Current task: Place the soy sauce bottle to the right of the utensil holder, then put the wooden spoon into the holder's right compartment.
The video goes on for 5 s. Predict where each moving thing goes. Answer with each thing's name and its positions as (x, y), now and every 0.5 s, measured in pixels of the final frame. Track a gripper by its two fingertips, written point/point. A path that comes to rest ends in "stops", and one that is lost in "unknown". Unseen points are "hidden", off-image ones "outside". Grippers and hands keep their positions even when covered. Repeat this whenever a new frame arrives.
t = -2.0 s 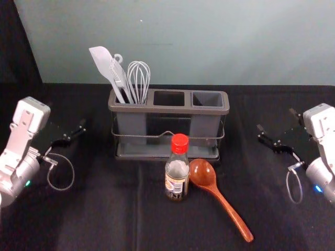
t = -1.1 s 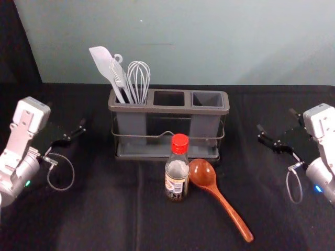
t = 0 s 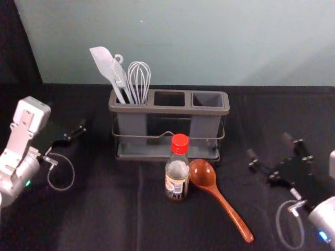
soy sauce bottle with red cap: (177, 168) (177, 168) (177, 168) (177, 168) (177, 168) (181, 163) (219, 151) (250, 140) (248, 128) (242, 124) (238, 124)
robot's right gripper: (251, 153)/(284, 137) (195, 165)/(225, 143) (169, 159)/(200, 136) (158, 150)/(188, 128) (165, 144)/(183, 131) (172, 137)/(184, 129) (223, 124)/(237, 116) (253, 112)/(266, 106) (249, 99)/(261, 94) (242, 96)/(253, 92) (240, 93)/(263, 84)

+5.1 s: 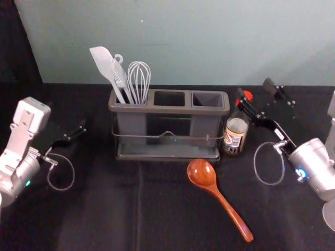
robot's right gripper: (241, 91)/(268, 81) (218, 130)/(250, 115) (193, 170)/(223, 153) (193, 170)/(223, 153) (194, 184)/(223, 167) (196, 188)/(223, 170) (191, 179)/(217, 164) (188, 178)/(214, 162) (186, 179)/(212, 163) (187, 176)/(209, 162) (187, 179)/(209, 163)

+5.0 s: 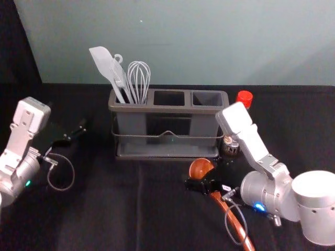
wooden spoon: (219, 200) (223, 167) (226, 126) (229, 85) (217, 46) (205, 37) (200, 59) (198, 83) (199, 96) (199, 99) (199, 99)
robot's right gripper: (187, 178)/(209, 163) (207, 143)/(234, 125) (219, 111)/(249, 93) (208, 64)/(238, 43) (194, 17)/outside (181, 14)/outside (179, 36)/(206, 18) (176, 60)/(202, 44) (179, 72)/(204, 57) (182, 76)/(207, 61) (191, 67)/(222, 50)

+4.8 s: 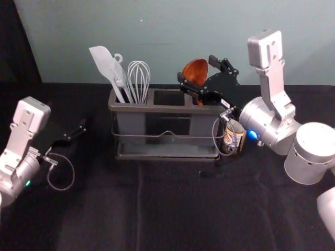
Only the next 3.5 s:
robot's right gripper: (183, 76)/(212, 59) (210, 55)/(243, 38) (270, 57)/(307, 46) (281, 98)/(316, 89) (266, 117)/(298, 107) (262, 117)/(293, 106) stops

